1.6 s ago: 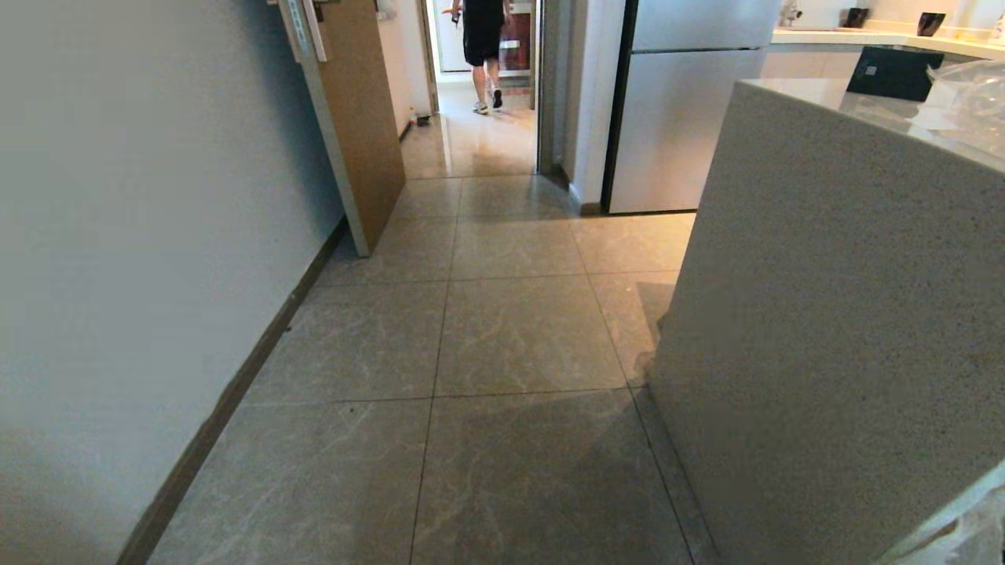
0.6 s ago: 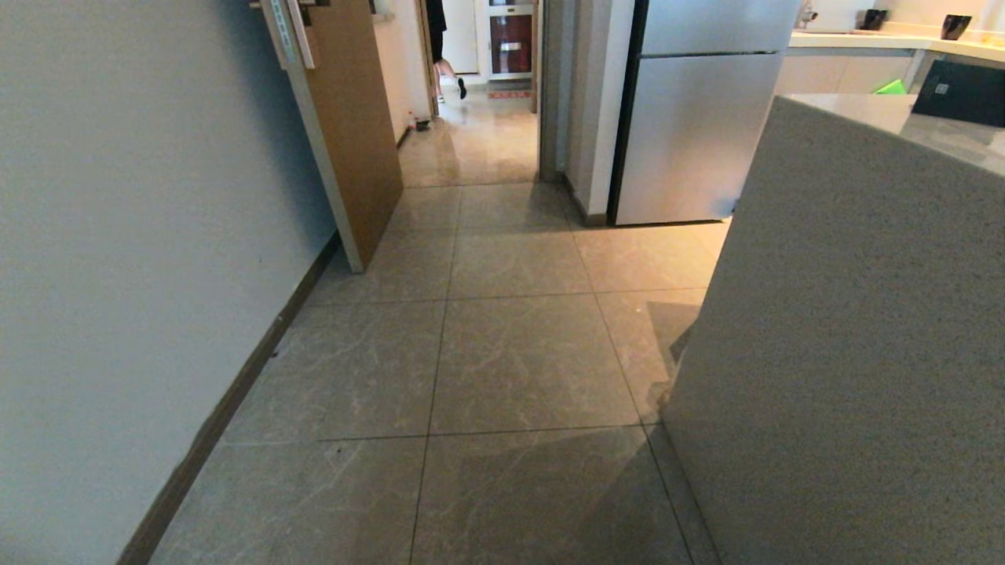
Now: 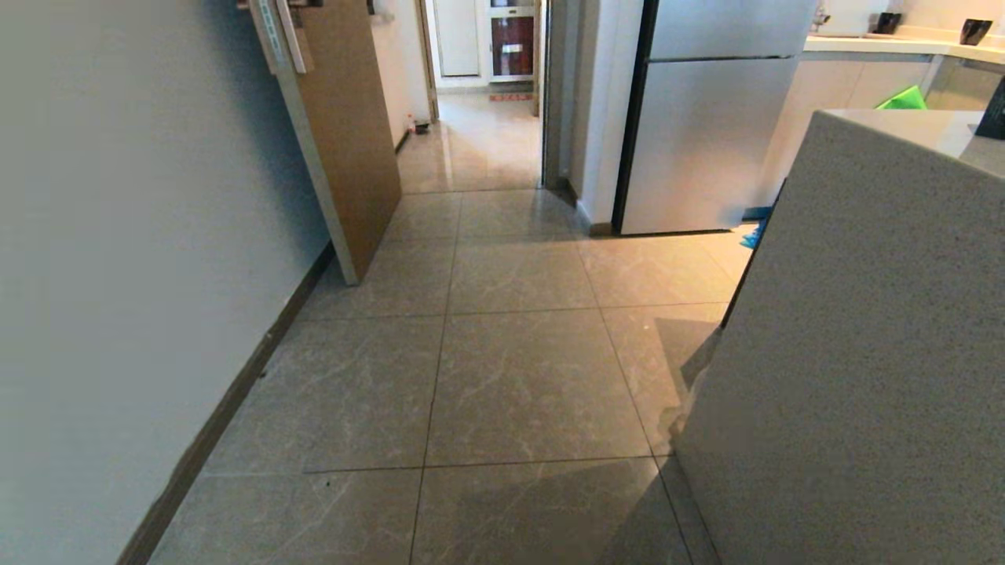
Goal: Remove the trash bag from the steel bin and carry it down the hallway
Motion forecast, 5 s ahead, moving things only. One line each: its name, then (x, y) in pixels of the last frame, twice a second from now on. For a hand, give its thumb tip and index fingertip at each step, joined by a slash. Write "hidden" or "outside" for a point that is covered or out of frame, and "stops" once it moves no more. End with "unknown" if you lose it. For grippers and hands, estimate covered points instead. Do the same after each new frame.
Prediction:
white plastic trash bag with green print: hidden hidden hidden hidden (963, 521) (947, 516) (922, 508) (922, 505) (906, 503) (925, 505) (923, 505)

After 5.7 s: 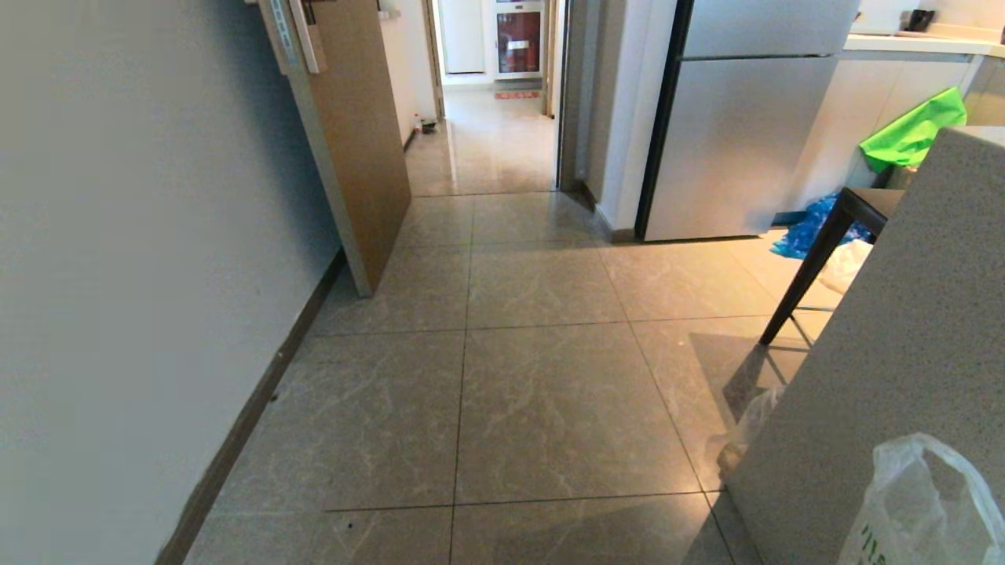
white plastic trash bag with green print: (922, 505) (906, 505) (892, 505) (914, 504) (909, 503) (904, 502) (910, 503) (908, 503) (907, 503) (912, 504) (903, 504)

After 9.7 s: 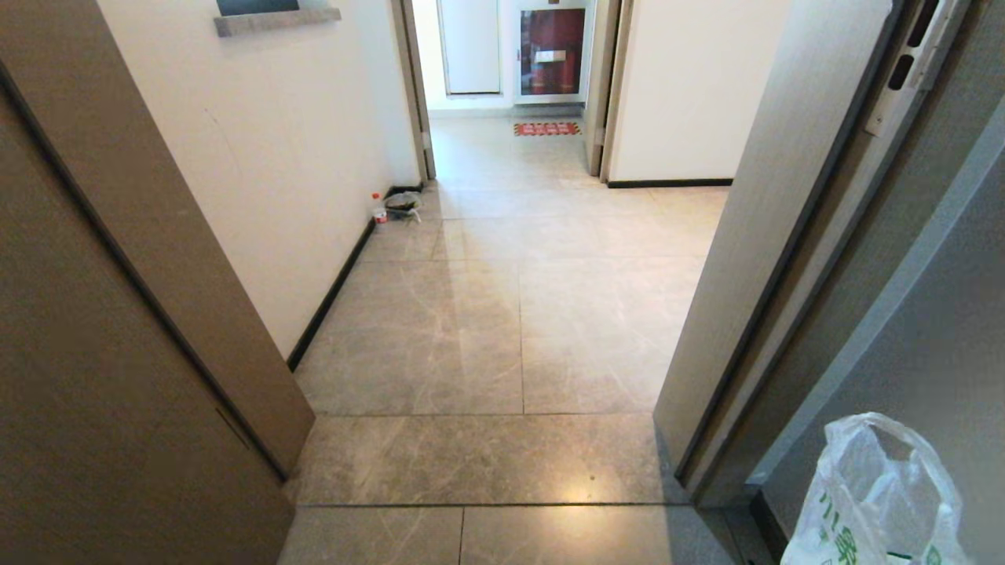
white plastic trash bag with green print: (873, 496) (890, 506) (916, 508) (906, 511) (890, 504) (893, 506) (914, 535) (911, 559) hidden hidden hidden

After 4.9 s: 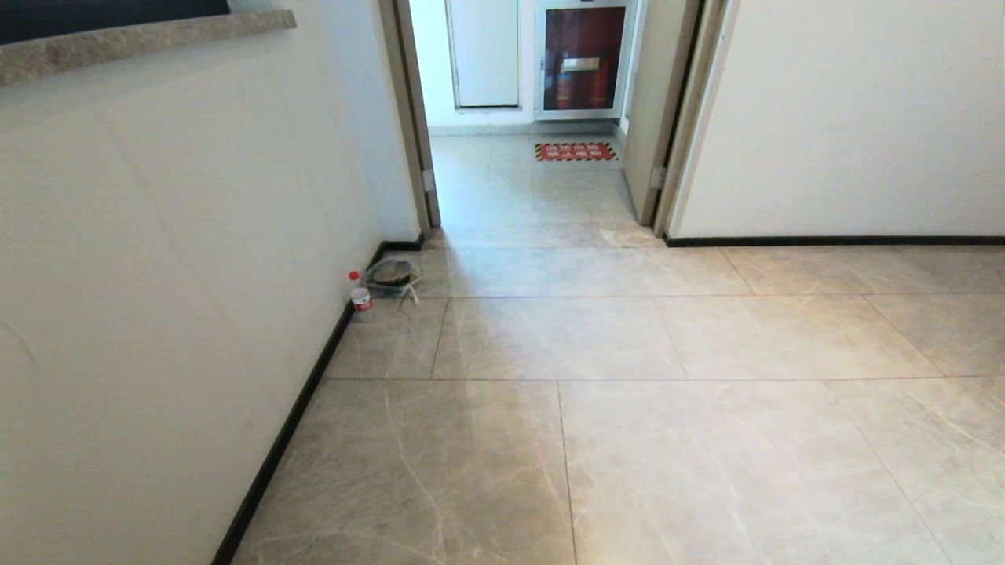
white plastic trash bag with green print: hidden (948, 530) (907, 510) (904, 511) (893, 516) (903, 519) (886, 515) (882, 511) (901, 509) (877, 510) (906, 511)
human hand on the left: outside outside outside outside outside outside outside outside (460, 50)/(458, 56) (468, 61)/(468, 69) (537, 68)/(532, 76)
human hand on the right: outside outside outside outside outside outside outside outside (523, 41)/(529, 46) (577, 39)/(585, 47) (711, 53)/(718, 62)

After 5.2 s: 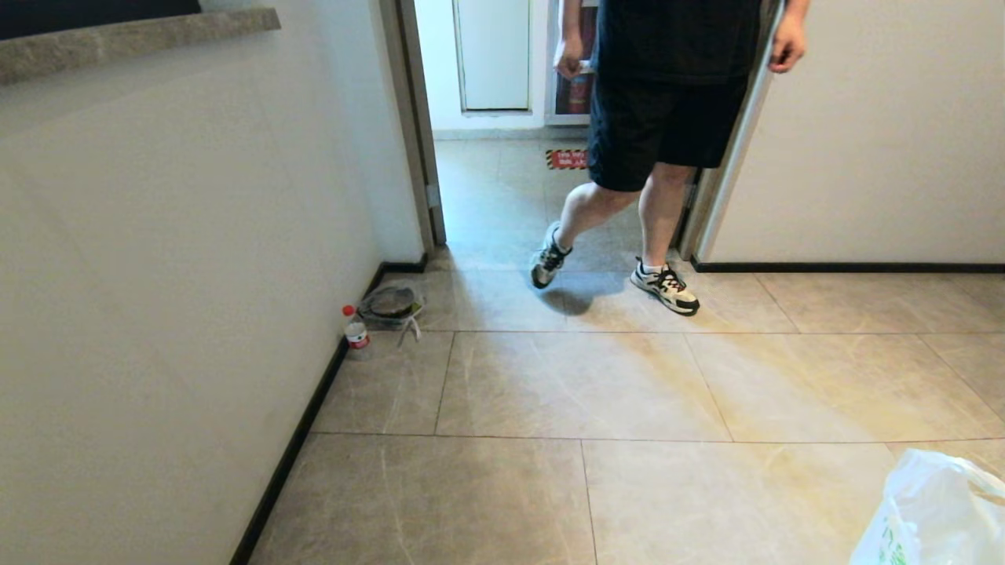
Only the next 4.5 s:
white plastic trash bag with green print: (934, 512) (916, 508) (914, 508) (921, 509) (887, 513) (885, 513) (885, 510) (858, 509) (870, 510) (878, 511)
human hand on the left: (576, 69)/(568, 77) (752, 98)/(741, 110) (856, 118)/(844, 131) (924, 132)/(911, 145) (983, 168)/(966, 181) outside outside outside outside outside

